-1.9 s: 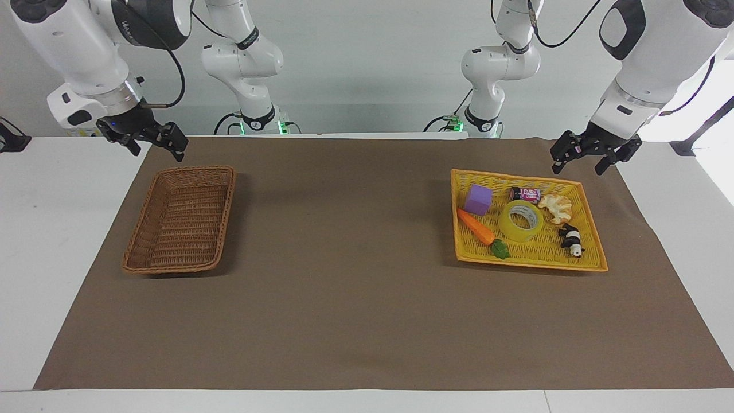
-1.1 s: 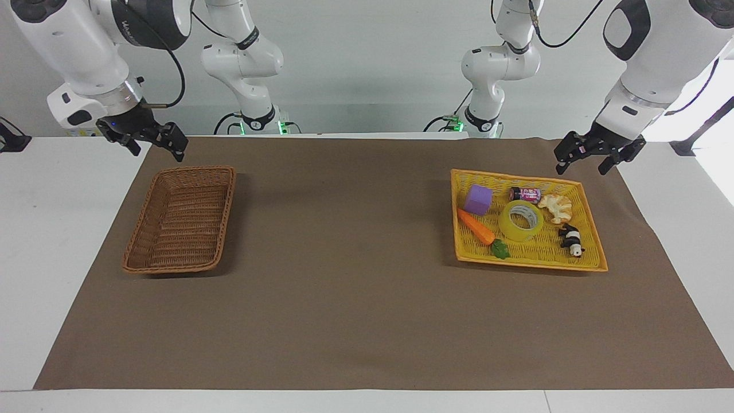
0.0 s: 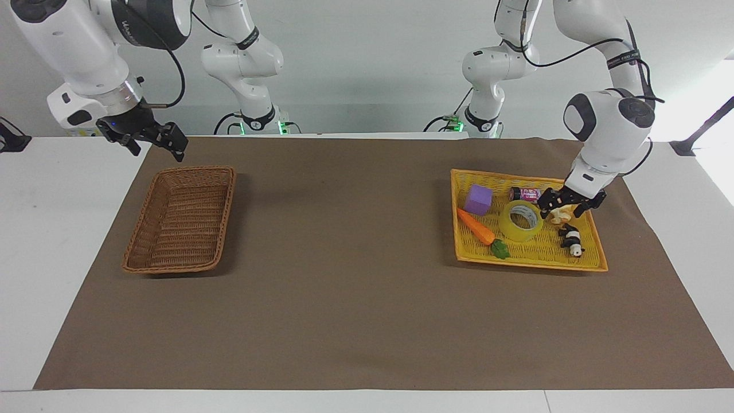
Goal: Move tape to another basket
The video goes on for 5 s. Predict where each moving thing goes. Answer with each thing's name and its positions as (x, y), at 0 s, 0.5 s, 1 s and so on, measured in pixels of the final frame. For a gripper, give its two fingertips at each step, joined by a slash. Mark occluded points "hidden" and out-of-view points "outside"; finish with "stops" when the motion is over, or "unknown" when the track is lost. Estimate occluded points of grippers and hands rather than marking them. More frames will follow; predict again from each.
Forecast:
yellow tape roll: (521, 220) (521, 220) (521, 220) (521, 220) (521, 220) (518, 219) (533, 216) (474, 209) (408, 200) (395, 197) (397, 197)
robot's left gripper: (545, 217)/(576, 216) (532, 216)/(562, 216) (530, 221)/(551, 220) (524, 225)/(542, 225) (522, 224)/(539, 224) (526, 224)/(535, 224) (544, 221)/(552, 221) (487, 217)/(495, 216) (407, 203)/(415, 202) stops

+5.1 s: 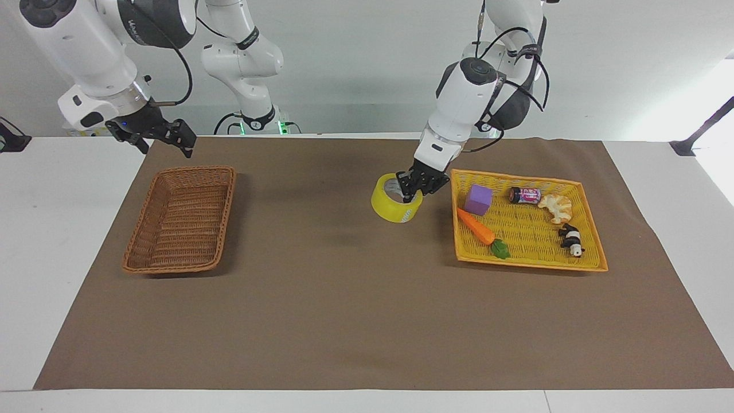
robot's right gripper: (149, 151)/(189, 154) (229, 165)/(257, 153) (296, 184)/(316, 167) (338, 206)/(353, 188) (353, 202)/(368, 184) (358, 201)/(374, 179) (372, 198)/(390, 175) (369, 200)/(386, 178) (371, 199)/(385, 182) stops

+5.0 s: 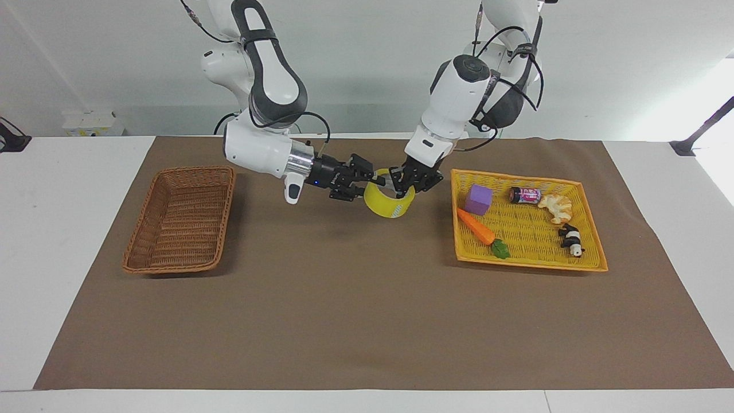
yellow tape roll: (389, 193) (388, 193) (358, 198) (286, 201) (230, 199) (201, 200) (195, 203) (195, 207) (195, 210) stops
robot's left gripper: (399, 201)/(407, 201) (411, 190)/(434, 190) (508, 199)/(540, 196) (587, 201)/(615, 196) (583, 200)/(611, 196) (584, 199)/(614, 195) (576, 190)/(612, 187) (572, 184)/(610, 182) (575, 173)/(614, 172) stops
robot's right gripper: (375, 194)/(384, 183) (375, 193)/(384, 182) (348, 198)/(355, 187) (277, 202)/(283, 193) (215, 198)/(221, 190) (187, 201)/(193, 193) (185, 204)/(191, 196) (184, 207)/(191, 199) (178, 210)/(191, 195) (166, 210)/(183, 194) (164, 201)/(190, 186)

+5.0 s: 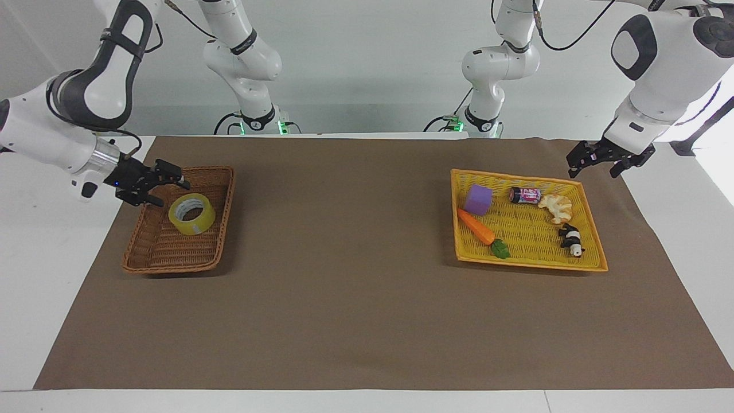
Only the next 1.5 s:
robot's right gripper: (164, 202)/(190, 186) (155, 172)/(192, 163) (136, 155)/(178, 153) (134, 155)/(176, 153)

